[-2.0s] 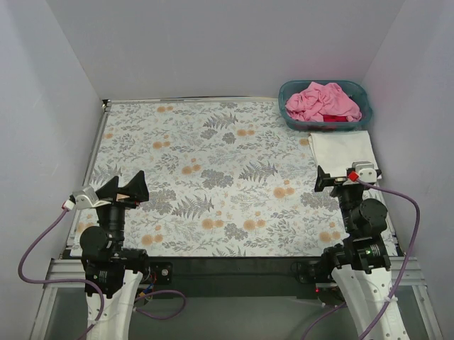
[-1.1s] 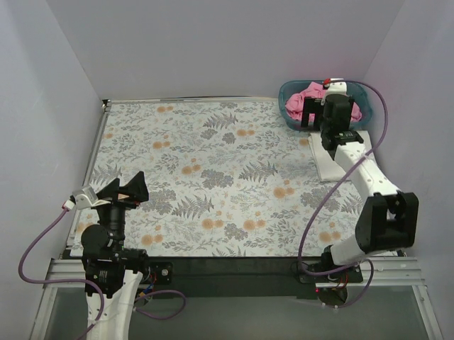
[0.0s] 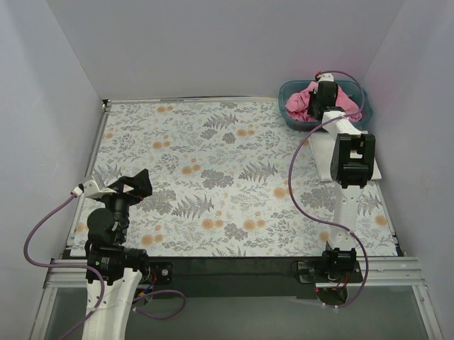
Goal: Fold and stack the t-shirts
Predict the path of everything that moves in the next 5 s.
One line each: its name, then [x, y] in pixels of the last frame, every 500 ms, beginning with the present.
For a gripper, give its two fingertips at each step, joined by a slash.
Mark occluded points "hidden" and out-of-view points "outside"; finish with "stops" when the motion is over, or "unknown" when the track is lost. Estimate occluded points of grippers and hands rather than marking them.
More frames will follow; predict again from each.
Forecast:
pink t-shirt: [322, 103] [292, 103] [236, 113] [173, 148] [206, 193] [206, 193] [206, 193] [206, 193] [208, 191] [216, 184] [218, 182]
robot's left gripper: [136, 179]/[141, 165] [133, 179]/[138, 167] [133, 179]/[138, 168] [135, 179]/[140, 168] [143, 179]/[148, 165] [161, 200]/[165, 178] [156, 196]/[158, 175] [150, 193]/[152, 171] [148, 192]/[150, 170] [149, 191]/[152, 169] [156, 193]/[160, 173]
robot's right gripper: [314, 107]/[314, 107] [318, 73]/[318, 73] [219, 86]/[219, 86] [232, 92]/[232, 92] [277, 173]/[298, 170] [242, 196]/[256, 185] [201, 219]/[205, 208] [187, 224]/[189, 214] [186, 217]/[187, 215] [193, 198]/[193, 198] [259, 107]/[259, 107]

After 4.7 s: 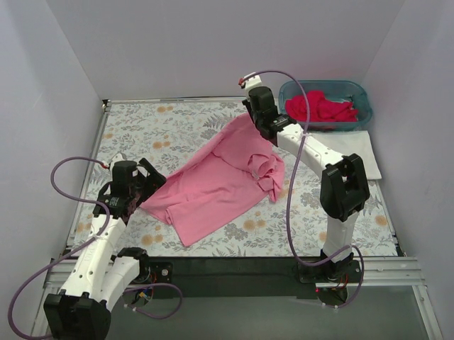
pink t-shirt: [220, 181] [217, 183] [214, 185] [213, 186] [212, 187] [207, 190] [200, 193] stops
robot's left gripper: [156, 193]/[160, 173] [155, 199]/[159, 178] [155, 200]/[159, 184] [155, 184]/[159, 171] [153, 181]/[158, 168] [157, 158]/[163, 145] [157, 150]/[165, 132] [172, 202]/[180, 183] [167, 209]/[174, 190] stops
robot's right gripper: [259, 107]/[259, 107] [253, 145]/[266, 138] [256, 187]/[267, 182] [226, 209]/[235, 201] [230, 220]/[237, 211] [204, 243]/[209, 232] [212, 211]/[220, 201] [260, 174]/[271, 171] [270, 156]/[279, 155] [270, 151]/[280, 150] [248, 197]/[260, 192]

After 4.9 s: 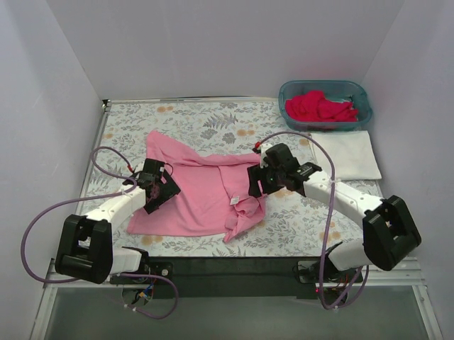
pink t-shirt: [200, 191] [200, 190] [202, 189] [207, 186] [211, 182] [214, 178] [214, 174] stops
robot's left gripper: [166, 208]/[173, 189] [166, 207]/[172, 188] [166, 206]/[172, 188] [166, 206]/[172, 188] [166, 205]/[171, 187] [165, 185]/[170, 168] [153, 192]/[156, 171] [144, 217]/[144, 197] [143, 216]/[143, 201] [141, 206]/[141, 206] [143, 206]/[143, 206]
robot's right gripper: [251, 191]/[263, 187] [246, 211]/[254, 208] [301, 181]/[315, 182] [270, 203]/[283, 202] [283, 207]/[289, 206] [298, 173]/[305, 173] [288, 187]/[302, 187] [278, 204]/[292, 202] [279, 207]/[293, 204] [276, 212]/[290, 208] [273, 214]/[281, 212]

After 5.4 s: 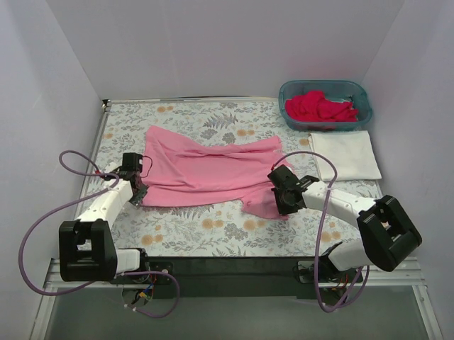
pink t-shirt: [214, 174] [213, 154] [226, 127] [219, 160] [216, 188] stops
robot's left gripper: [140, 197]/[140, 197] [128, 139]/[128, 139] [79, 93]/[79, 93] [84, 76]/[84, 76] [148, 126]/[148, 126] [152, 136]/[152, 136] [148, 136]/[148, 136] [145, 139]/[145, 139] [143, 147]/[143, 147] [147, 166]/[147, 166] [139, 157]/[139, 157]
robot's right gripper: [284, 211]/[284, 211] [310, 140]/[310, 140] [375, 96]/[375, 96] [408, 75]/[408, 75] [304, 105]/[304, 105] [289, 113]/[289, 113] [290, 114]/[290, 114] [283, 137]/[283, 137] [281, 144]/[281, 144] [284, 177]/[284, 177] [289, 168]/[289, 168]

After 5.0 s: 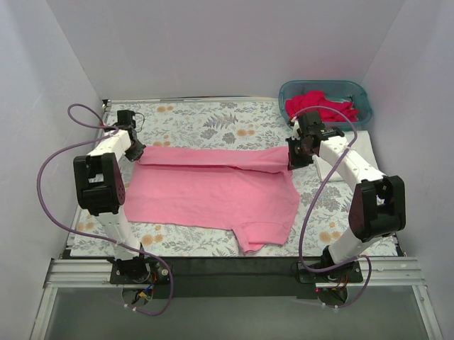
pink t-shirt: [214, 191] [214, 191] [214, 191] [214, 191] [214, 189] [215, 183] stops
robot's left gripper: [139, 157]/[139, 157] [141, 169]/[143, 159] [145, 156]/[146, 146] [148, 150]/[149, 142] [148, 149]/[149, 144] [151, 144]/[152, 132] [148, 147]/[153, 127] [167, 174]/[176, 155] [168, 175]/[178, 157] stops
robot's right gripper: [289, 168]/[289, 168] [282, 170]/[292, 170] [285, 147]/[294, 149] [284, 146]/[291, 149] [292, 149]/[292, 149] [295, 140]/[299, 142] [275, 139]/[283, 138] [254, 171]/[259, 168] [264, 160]/[270, 158] [270, 155]/[276, 152] [278, 164]/[286, 164]

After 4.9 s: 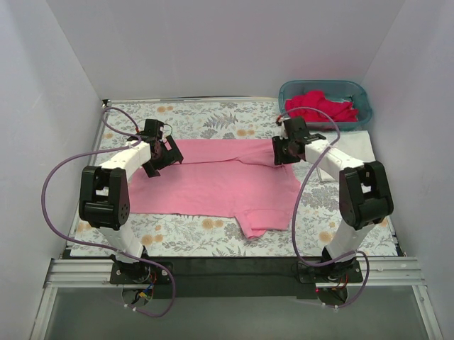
robot's right gripper: [276, 162]/[284, 161] [274, 163]/[281, 165] [273, 164]/[279, 166] [274, 165]/[276, 165] [275, 162]/[275, 162] [271, 145]/[271, 145] [267, 141]/[272, 143] [262, 164]/[270, 166] [262, 157]/[268, 158] [260, 158]/[262, 159] [256, 158]/[259, 160]

